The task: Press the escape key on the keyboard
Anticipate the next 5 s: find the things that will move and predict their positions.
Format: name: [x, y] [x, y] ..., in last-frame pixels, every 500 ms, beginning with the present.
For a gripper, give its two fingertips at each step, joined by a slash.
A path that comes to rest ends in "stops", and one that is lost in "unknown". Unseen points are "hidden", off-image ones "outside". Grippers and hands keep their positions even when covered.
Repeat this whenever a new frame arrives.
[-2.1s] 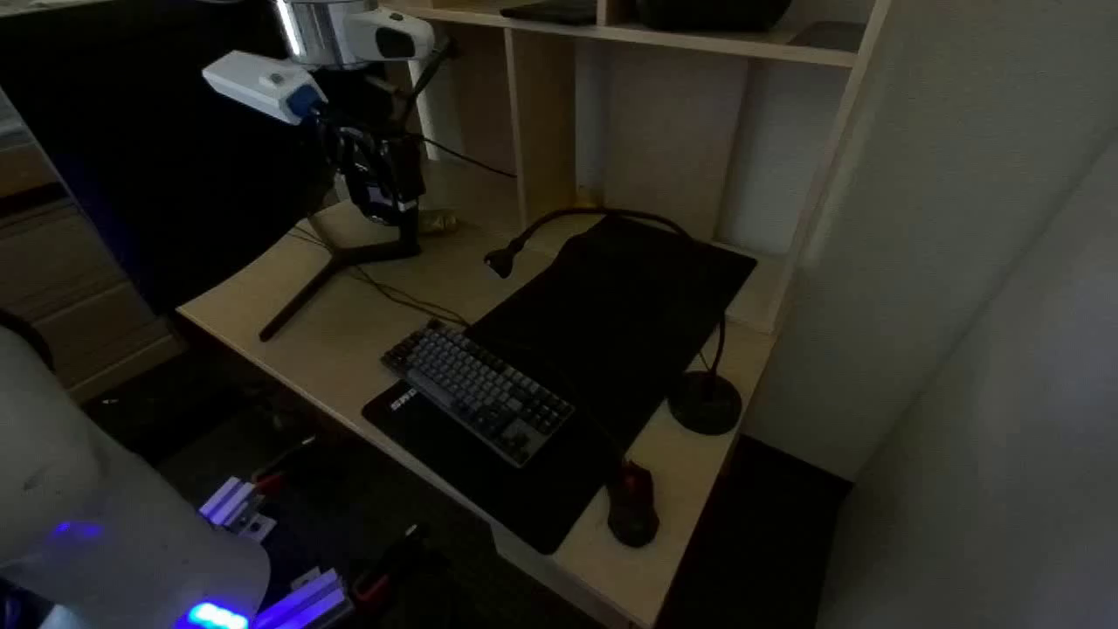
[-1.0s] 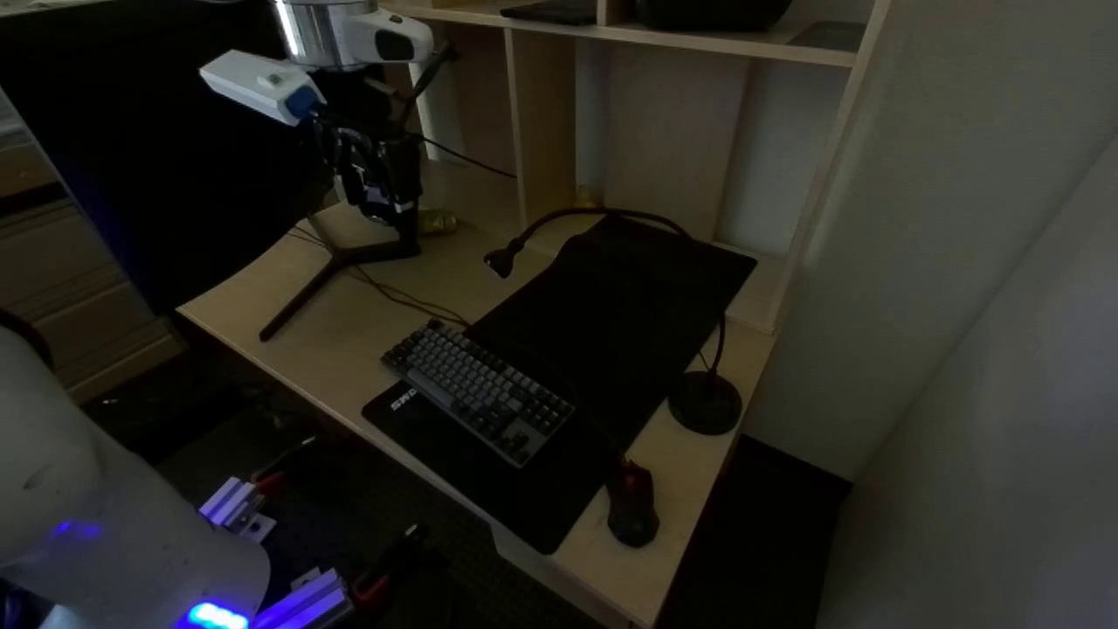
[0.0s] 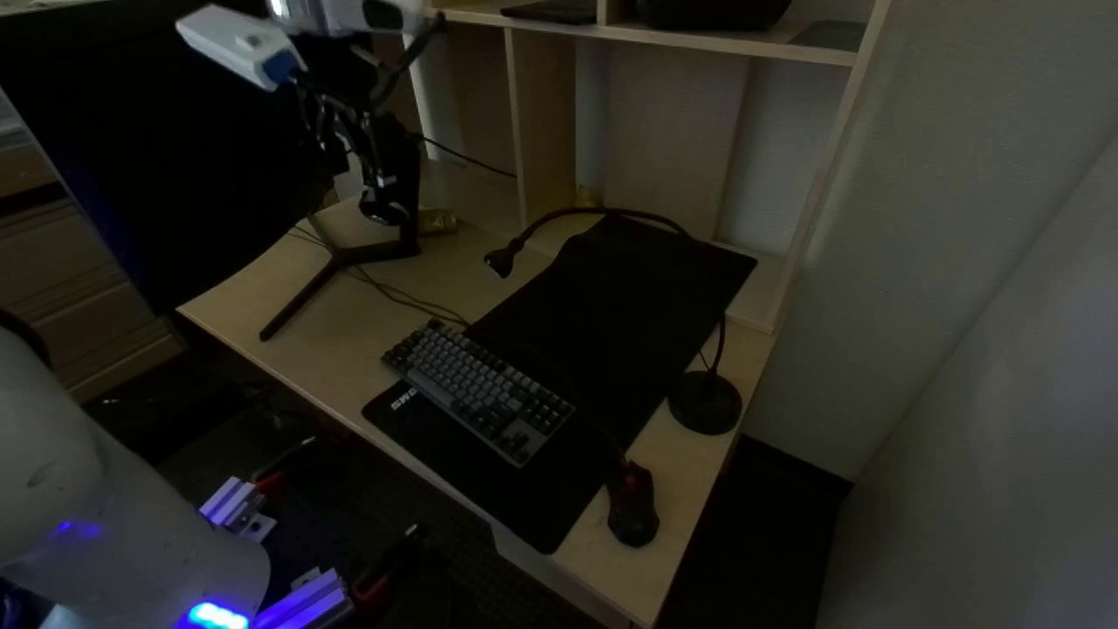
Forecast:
gripper: [390, 201]/[346, 174] [385, 135]/[338, 110] [387, 145]/[340, 120] [384, 202]/[348, 178] [382, 208]/[346, 182] [395, 226]/[363, 198] [413, 250]/[386, 220] [425, 267]/[401, 238] [429, 288]/[407, 258] [435, 295]/[414, 265] [438, 305]/[420, 275]

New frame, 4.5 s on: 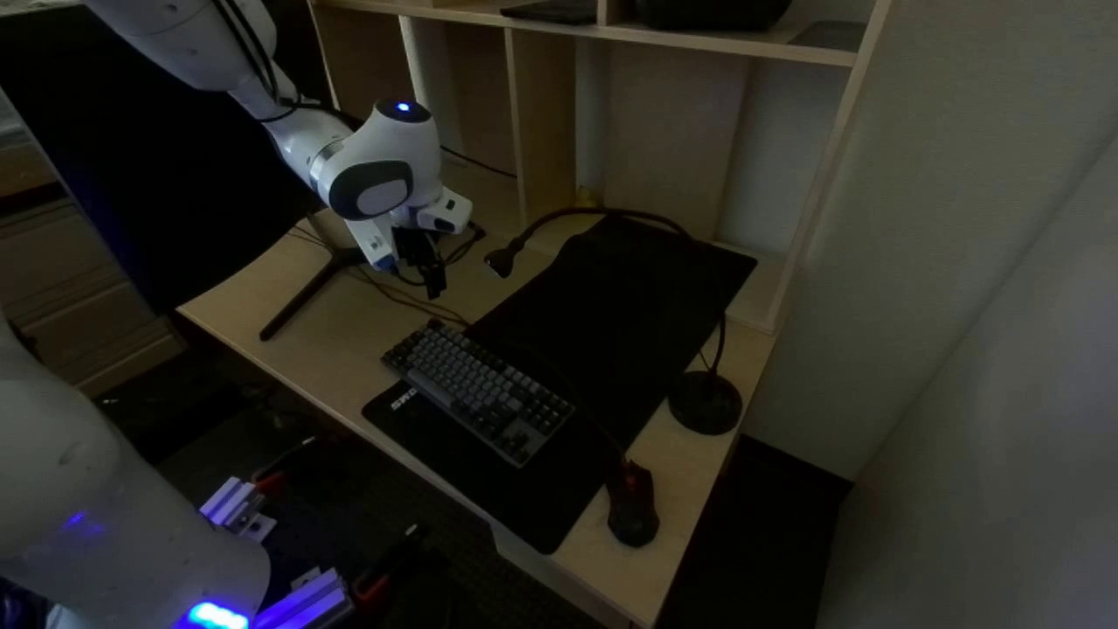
gripper: [435, 295]/[414, 265] [439, 306]/[420, 276] [439, 306]/[421, 276] [439, 306]/[421, 276] [431, 314]/[414, 285] [432, 313]/[415, 284] [434, 311]/[418, 281] [434, 316]/[419, 287] stops

